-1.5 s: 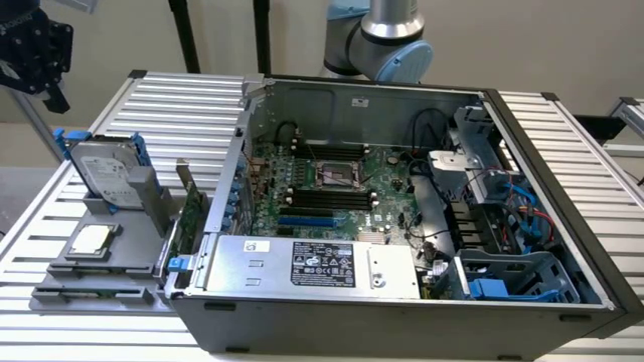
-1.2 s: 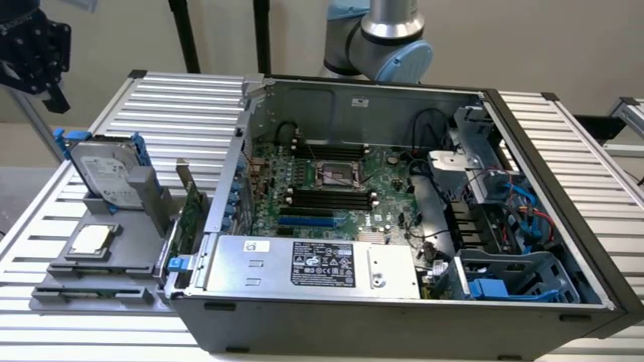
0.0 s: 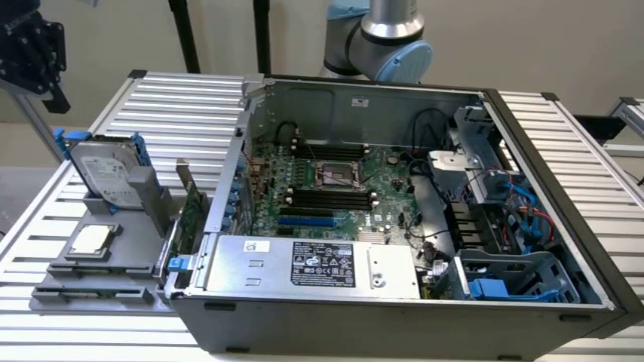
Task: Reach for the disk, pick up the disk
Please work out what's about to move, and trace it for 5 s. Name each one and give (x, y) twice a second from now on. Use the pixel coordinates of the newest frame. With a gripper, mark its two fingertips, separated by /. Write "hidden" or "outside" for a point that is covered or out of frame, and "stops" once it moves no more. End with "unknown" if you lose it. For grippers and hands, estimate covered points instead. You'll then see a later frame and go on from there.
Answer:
gripper: (62, 110)/(62, 110) (64, 108)/(59, 113) (69, 105)/(57, 119) (74, 107)/(58, 127) (77, 112)/(62, 132) (80, 117)/(66, 138) (84, 122)/(70, 143) (87, 127)/(74, 147) (90, 132)/(77, 152) (92, 137)/(79, 157) (94, 140)/(81, 161)

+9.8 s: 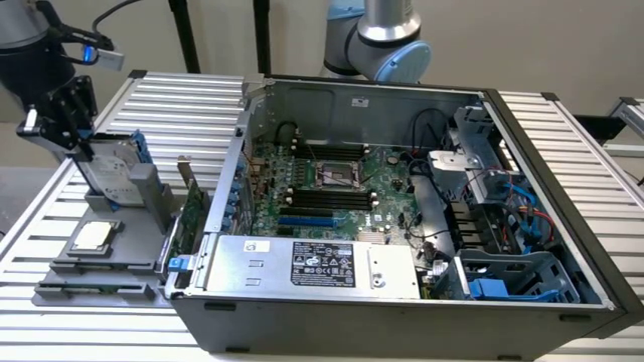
hard disk in blue caddy: (114, 169) (113, 169) (113, 170) (113, 170) (113, 171) (112, 170) (110, 164) (105, 156) (100, 145) (94, 132) (91, 119)
gripper: (94, 148)/(87, 159) (92, 150)/(86, 161) (92, 150)/(86, 161) (92, 150)/(86, 161) (92, 150)/(86, 161) (92, 149)/(85, 160) (89, 144)/(82, 155) (82, 134)/(75, 144) (75, 121)/(68, 132) (69, 108)/(60, 118) (63, 94)/(54, 104)

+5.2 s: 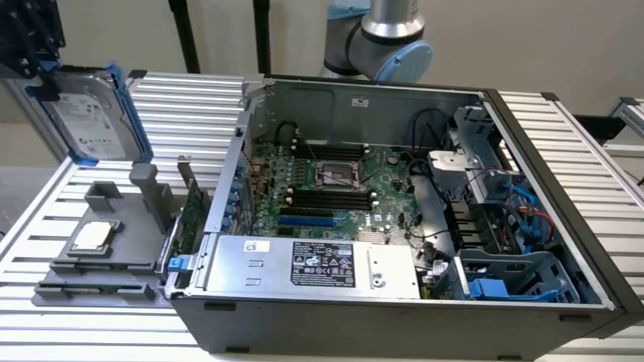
hard disk in blue caddy: (90, 114) (100, 101) (111, 89) (122, 76) (134, 67) (151, 68) (167, 69) (184, 70) (201, 72) (219, 74) (236, 76)
gripper: (62, 88)/(53, 98) (69, 72)/(59, 82) (78, 56)/(69, 66) (88, 38)/(79, 48) (103, 32)/(94, 42) (121, 32)/(113, 42) (139, 33)/(132, 43) (156, 34)/(150, 44) (174, 35)/(169, 46) (192, 37)/(187, 48) (208, 40)/(204, 51)

